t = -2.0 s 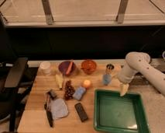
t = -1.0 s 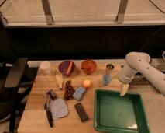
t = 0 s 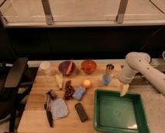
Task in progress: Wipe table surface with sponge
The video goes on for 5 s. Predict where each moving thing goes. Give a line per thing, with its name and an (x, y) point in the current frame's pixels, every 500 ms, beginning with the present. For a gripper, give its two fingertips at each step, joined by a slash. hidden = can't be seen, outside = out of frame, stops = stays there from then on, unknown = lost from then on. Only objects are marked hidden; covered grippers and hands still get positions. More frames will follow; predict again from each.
blue sponge: (79, 93) (79, 93) (79, 93) (79, 93) (79, 93) (79, 93) (79, 93) (79, 93) (79, 94) (79, 97) (79, 101)
black rectangular eraser: (81, 112) (81, 112) (81, 112) (81, 112) (81, 112) (81, 112) (81, 112) (81, 112) (81, 112) (82, 114) (82, 116)
robot's right gripper: (120, 95)/(110, 81) (121, 95)/(110, 80) (111, 90)/(97, 79) (98, 89)/(82, 81) (96, 90)/(80, 81) (92, 91)/(76, 84) (87, 94)/(71, 87) (87, 95)/(74, 86) (86, 96)/(75, 89) (82, 95)/(79, 93) (80, 100)/(79, 100)

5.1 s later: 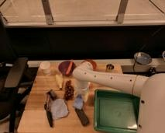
blue sponge: (79, 102) (78, 100) (77, 98) (79, 99) (81, 100) (83, 97) (79, 97) (77, 99) (77, 99) (77, 99) (79, 98)
robot's right gripper: (80, 100)/(79, 100) (80, 98)/(79, 98) (79, 96)/(78, 95) (80, 97)/(79, 96) (82, 98)/(82, 97) (85, 95)/(85, 94) (79, 94)/(78, 93) (81, 99)/(80, 99) (85, 95)/(84, 94) (79, 93)/(78, 93) (80, 100)/(79, 100)

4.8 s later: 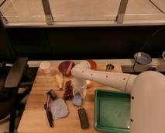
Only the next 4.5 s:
blue sponge: (78, 99) (80, 97) (83, 94) (77, 98) (82, 101) (80, 99) (77, 98) (80, 102) (83, 99) (76, 98)
robot's right gripper: (79, 97)/(78, 97) (85, 100)/(84, 100) (84, 92)/(84, 92) (77, 96)/(76, 95) (82, 100)/(81, 100) (86, 95)/(85, 94) (78, 96)/(77, 96) (81, 100)/(80, 100) (85, 97)/(84, 97) (77, 97)/(76, 96)

